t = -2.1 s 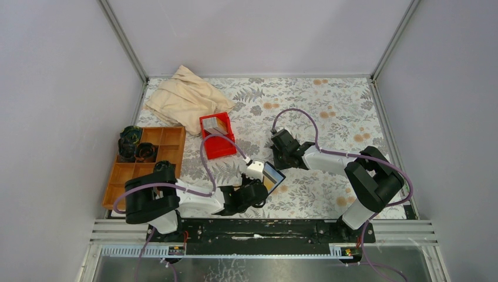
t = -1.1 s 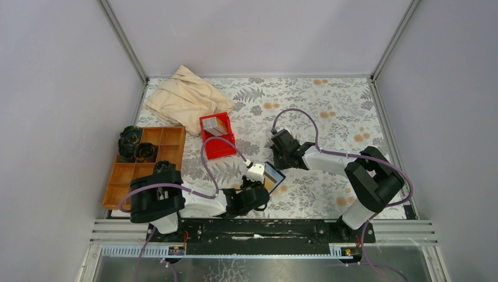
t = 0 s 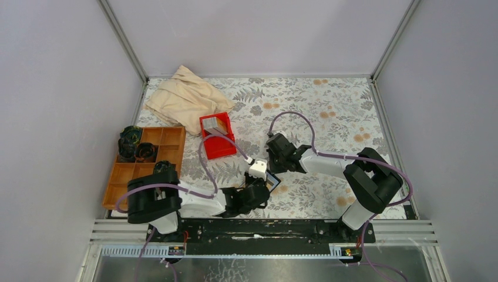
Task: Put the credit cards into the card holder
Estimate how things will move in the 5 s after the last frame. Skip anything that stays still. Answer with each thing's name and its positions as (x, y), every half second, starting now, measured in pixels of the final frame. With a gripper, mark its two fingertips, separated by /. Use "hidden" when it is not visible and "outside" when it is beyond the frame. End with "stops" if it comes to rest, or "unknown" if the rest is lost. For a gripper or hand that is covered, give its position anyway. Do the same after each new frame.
robot's left gripper: (265, 177)/(265, 177) (254, 184)/(254, 184) (263, 190)/(263, 190) (256, 186)/(256, 186) (252, 185)/(252, 185) (253, 183)/(253, 183) (250, 169)/(250, 169) (251, 145)/(252, 145) (245, 174)/(255, 173) (230, 195)/(237, 193) (226, 202)/(231, 200)
robot's right gripper: (272, 169)/(272, 169) (271, 170)/(271, 170) (271, 171)/(271, 171) (271, 170)/(271, 170) (269, 171)/(269, 171) (269, 171)/(269, 171) (270, 169)/(270, 169) (258, 142)/(263, 141) (265, 163)/(275, 160) (262, 198)/(268, 195) (265, 205)/(267, 204)

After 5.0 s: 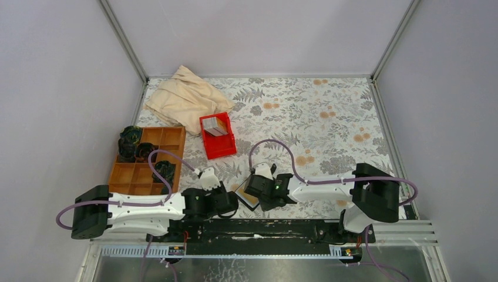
black open card holder: (255, 189) (255, 186) (255, 179) (255, 172) stops
red plastic bin: (218, 136) (218, 136) (218, 136) (218, 136) (218, 136) (218, 136) (218, 135) (220, 134) (225, 133) (230, 132) (230, 132)
stack of pale cards: (213, 126) (213, 126) (213, 126) (213, 126) (213, 126) (213, 126) (213, 126) (215, 125) (220, 125) stops
robot's left gripper: (226, 202)/(231, 200) (231, 203)/(236, 201) (231, 191)/(237, 187) (223, 189)/(233, 184) (212, 182)/(226, 172) (196, 178)/(211, 165) (195, 170)/(209, 157) (200, 161)/(212, 147) (203, 153)/(215, 140) (212, 145)/(224, 134) (216, 145)/(226, 135)
robot's right gripper: (265, 205)/(267, 204) (255, 203)/(257, 202) (252, 189)/(254, 188) (251, 186)/(256, 184) (221, 142)/(234, 138) (211, 127)/(223, 125) (212, 121)/(223, 120) (211, 122)/(221, 122) (214, 120)/(224, 120) (221, 119)/(229, 119) (223, 119)/(227, 119)

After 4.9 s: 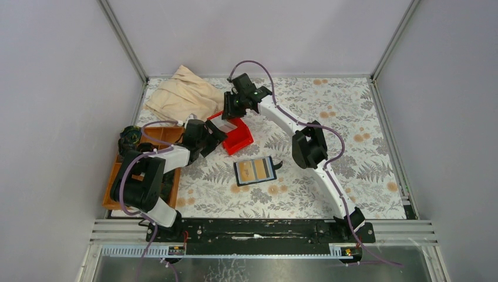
red plastic bin: (230, 132) (230, 132) (231, 131) (231, 131) (231, 131) (231, 131) (239, 124) (243, 120) (241, 120) (251, 116) (271, 108)
gold credit card with black stripe: hidden hidden (236, 119) (240, 115) (244, 110) (253, 115) (262, 116) (266, 115) (266, 116) (269, 119) (274, 121)
stack of pale cards: (223, 124) (223, 124) (223, 123) (223, 123) (223, 123) (224, 123) (229, 119) (232, 116) (231, 116) (241, 112) (261, 104)
robot's left gripper: (215, 145)/(226, 135) (216, 145)/(226, 135) (215, 141)/(225, 131) (210, 136)/(219, 126) (209, 135)/(209, 135) (215, 138)/(215, 138) (226, 130)/(226, 130) (215, 129)/(215, 129) (207, 122)/(207, 122) (228, 117)/(228, 117) (249, 107)/(249, 107)
robot's right gripper: (223, 119)/(227, 119) (226, 120)/(229, 120) (235, 119)/(235, 119) (240, 119)/(240, 119) (247, 106)/(247, 106) (256, 112)/(256, 112) (269, 110)/(269, 110) (270, 111)/(270, 111) (270, 112)/(270, 112) (272, 114)/(272, 114) (277, 117)/(277, 117)

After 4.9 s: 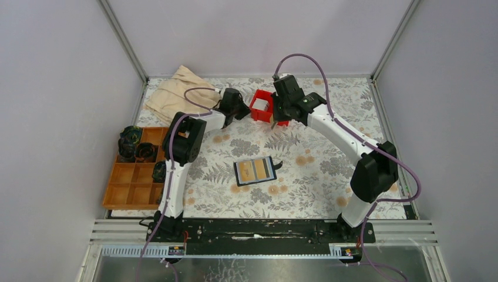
red plastic bin: (271, 108) (274, 105) (280, 101) (302, 101) stops
gold credit card with black stripe: (274, 122) (278, 121) (281, 122) (285, 126) (285, 130) (279, 147) (274, 164) (269, 177) (266, 179) (261, 179) (261, 177)
stack of pale cards: (261, 104) (264, 101) (271, 95) hidden (293, 98) stops
robot's left gripper: (248, 107)/(248, 107) (250, 101)/(250, 101) (258, 87)/(258, 87) (278, 96)/(278, 96) (247, 94)/(247, 94) (251, 127)/(251, 127) (264, 146)/(266, 146) (264, 160)/(269, 161) (262, 167)/(266, 168) (261, 174)/(263, 175) (259, 175)/(259, 175)
robot's right gripper: (276, 116)/(276, 116) (281, 115)/(281, 115) (284, 117)/(284, 117) (289, 120)/(289, 120) (290, 122)/(290, 122) (283, 144)/(283, 144) (279, 163)/(279, 163) (276, 171)/(276, 171) (274, 173)/(274, 173) (268, 171)/(268, 171) (265, 169)/(265, 169)

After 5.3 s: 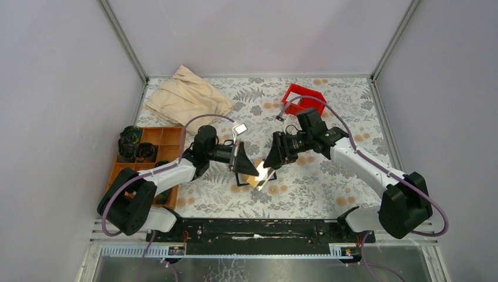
gold credit card with black stripe: (261, 176) (266, 162) (267, 159) (269, 159) (275, 158) (277, 162) (276, 163) (273, 165) stops
robot's left gripper: (260, 172)/(260, 172) (266, 159)/(266, 159) (266, 157)/(266, 157) (252, 158)/(256, 154) (238, 170)/(242, 167) (237, 174)/(241, 172) stops
robot's right gripper: (264, 165)/(270, 165) (269, 159)/(277, 158) (270, 159)/(270, 159) (271, 157)/(271, 157) (281, 161)/(281, 161) (280, 162)/(280, 162) (278, 162)/(278, 162) (278, 163)/(278, 163) stops

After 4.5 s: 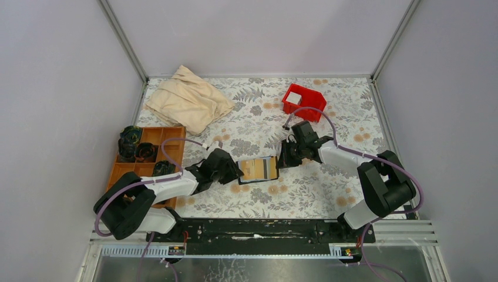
gold credit card with black stripe: (272, 167) (273, 167) (271, 166) (266, 164) (261, 167) (258, 168) (259, 168) stops
robot's right gripper: (277, 167)/(277, 167) (279, 166)/(279, 166) (275, 165)/(275, 165) (269, 162)/(269, 162) (261, 167)/(261, 167) (262, 168)/(262, 168) (262, 167)/(262, 167) (266, 163)/(266, 163) stops

